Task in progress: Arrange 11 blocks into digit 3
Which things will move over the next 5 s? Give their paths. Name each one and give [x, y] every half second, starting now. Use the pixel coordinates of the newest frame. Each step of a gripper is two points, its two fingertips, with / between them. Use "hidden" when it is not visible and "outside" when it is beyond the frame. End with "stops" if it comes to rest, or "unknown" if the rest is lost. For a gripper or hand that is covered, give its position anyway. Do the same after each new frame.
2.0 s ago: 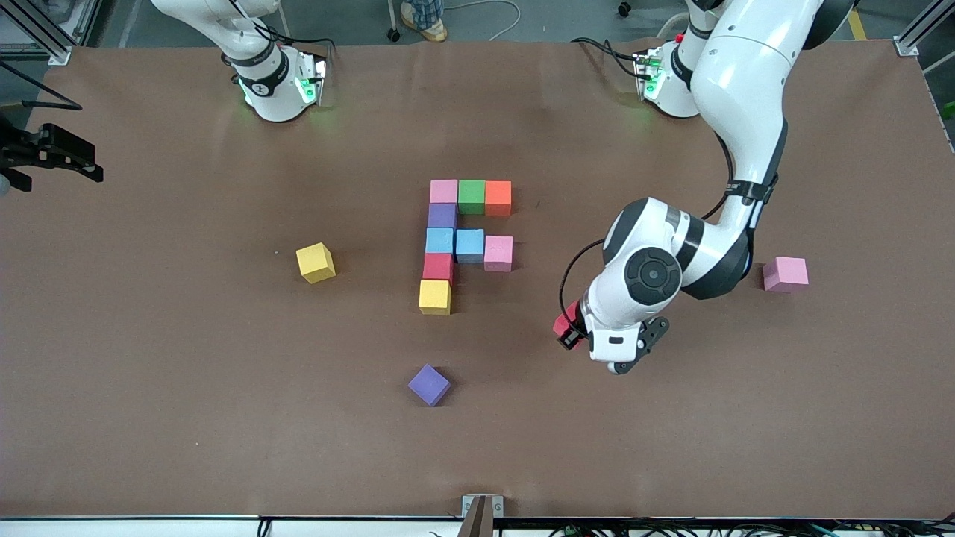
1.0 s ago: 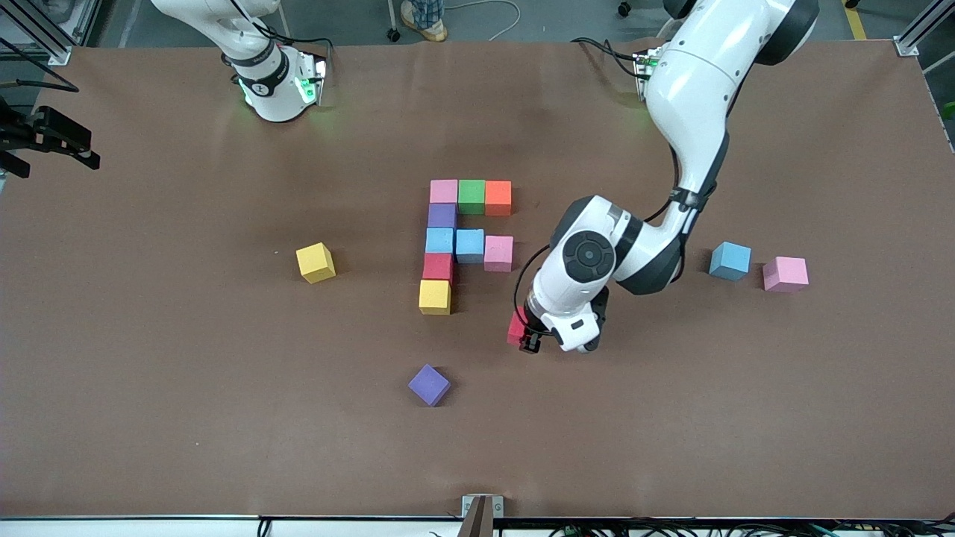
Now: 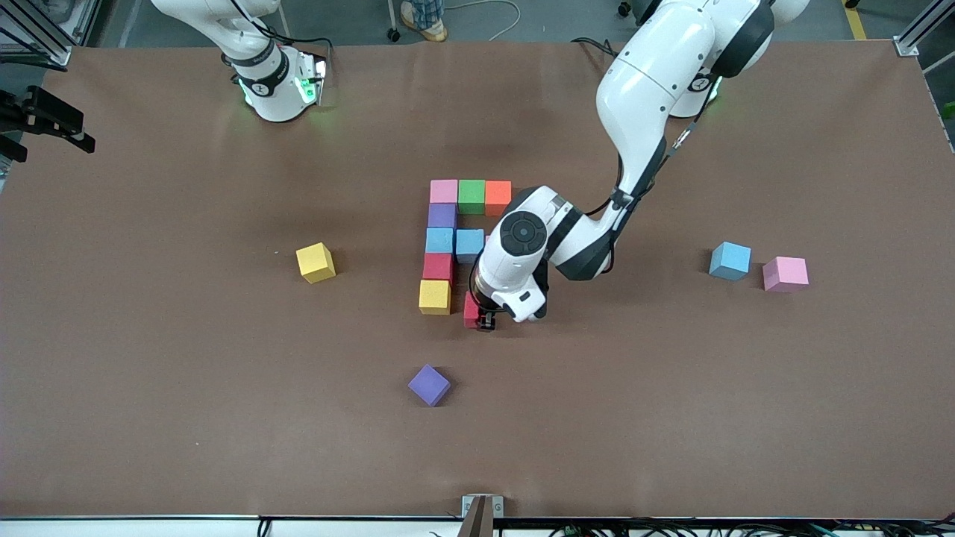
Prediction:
robot's left gripper: [479, 323]/[480, 299] [472, 318]/[474, 295] [468, 313]/[469, 290] [467, 311]/[468, 288] [466, 309]/[466, 286] [466, 309]/[467, 286] [467, 316]/[468, 280] [463, 311]/[469, 272] [527, 310]/[546, 269] [633, 312]/[666, 274] [710, 303]/[756, 278]

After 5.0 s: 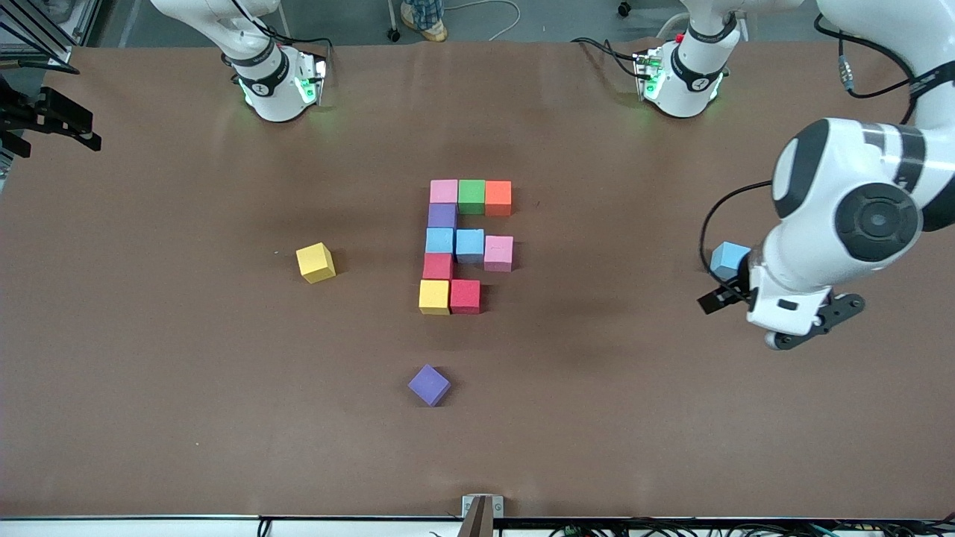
robot's left gripper: [709, 303]/[755, 278] [764, 294]/[816, 279] [762, 292]/[813, 280] [762, 286]/[814, 280] [728, 277]/[774, 273] [707, 267]/[749, 266] [706, 267]/[747, 272] [708, 266]/[748, 273] [712, 265]/[752, 274] [710, 261]/[749, 269] [716, 260]/[741, 264]

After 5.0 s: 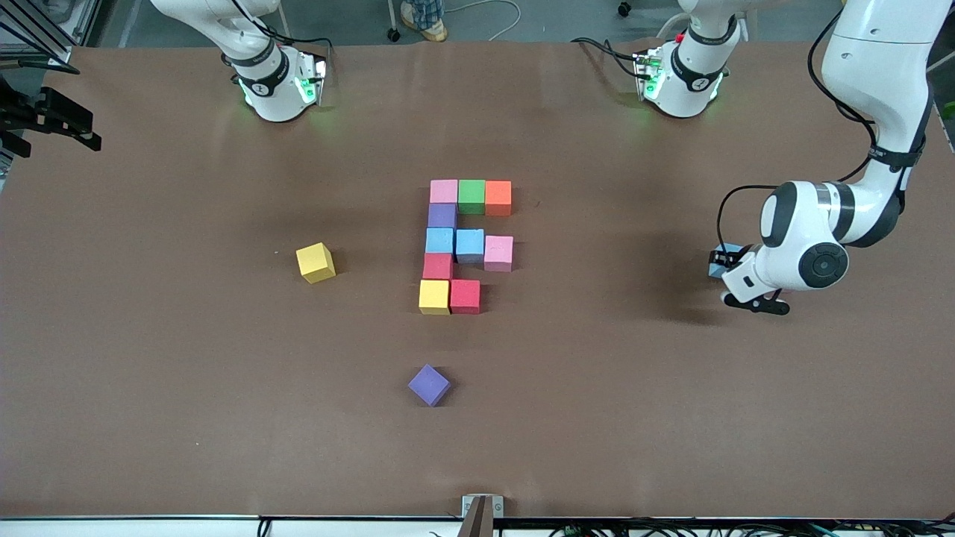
light blue block: [728, 263] [724, 293] [684, 321] [636, 328] [601, 338] [556, 333] [511, 315] [509, 313] [507, 305] [510, 300] [504, 297]
robot's left gripper: [716, 260]/[741, 264] [715, 295]/[738, 290] [677, 331]/[695, 316] [630, 342]/[641, 320] [598, 352]/[605, 329] [555, 348]/[558, 324] [509, 329]/[511, 305] [508, 326]/[509, 304] [506, 316]/[505, 294] [510, 311]/[508, 289] [504, 308]/[503, 286]

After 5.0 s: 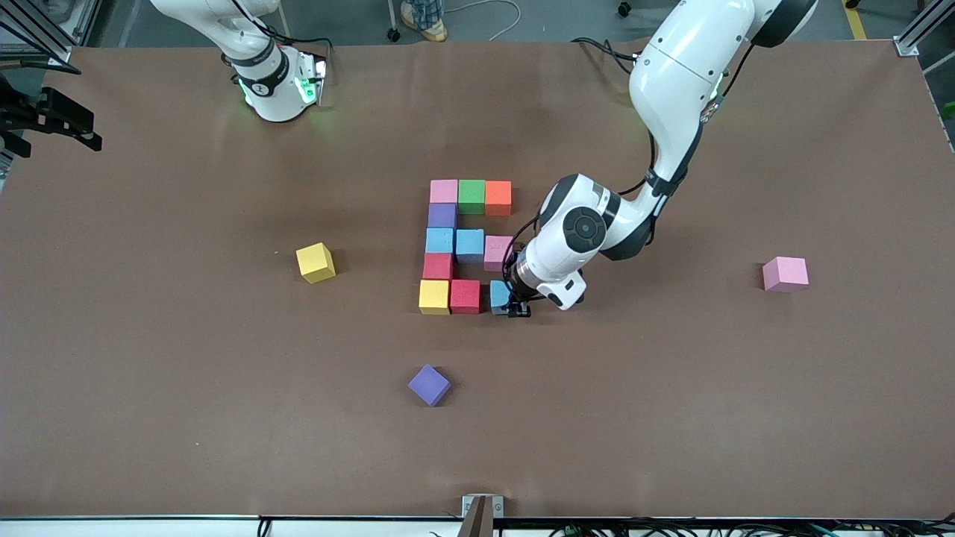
robot's left gripper: [504, 308]/[503, 286] [502, 307]/[501, 285] [500, 305]/[499, 284] [497, 306]/[496, 284] [495, 309]/[495, 287] [494, 313]/[493, 291] [493, 312]/[493, 291] [491, 312]/[491, 288] [490, 324]/[491, 286] [525, 347]/[532, 306] [579, 333]/[606, 296]

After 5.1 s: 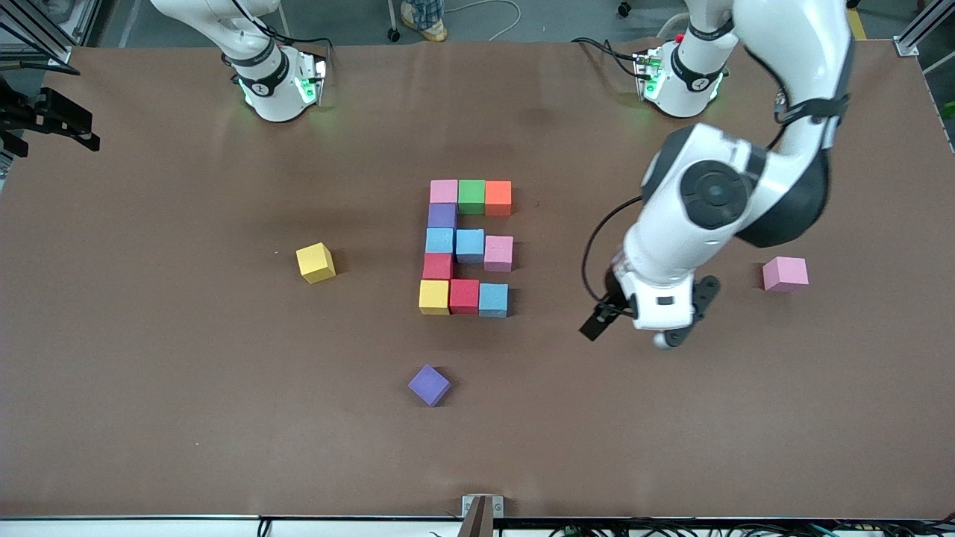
robot's left gripper: [589, 331]/[618, 294] [685, 297]/[729, 268] [725, 264]/[782, 249] [793, 231]/[859, 228] [784, 210]/[848, 208] [774, 203]/[839, 204] [764, 187]/[828, 188] [763, 187]/[827, 189] [762, 185]/[825, 186] [774, 181]/[837, 181] [780, 180]/[844, 179]

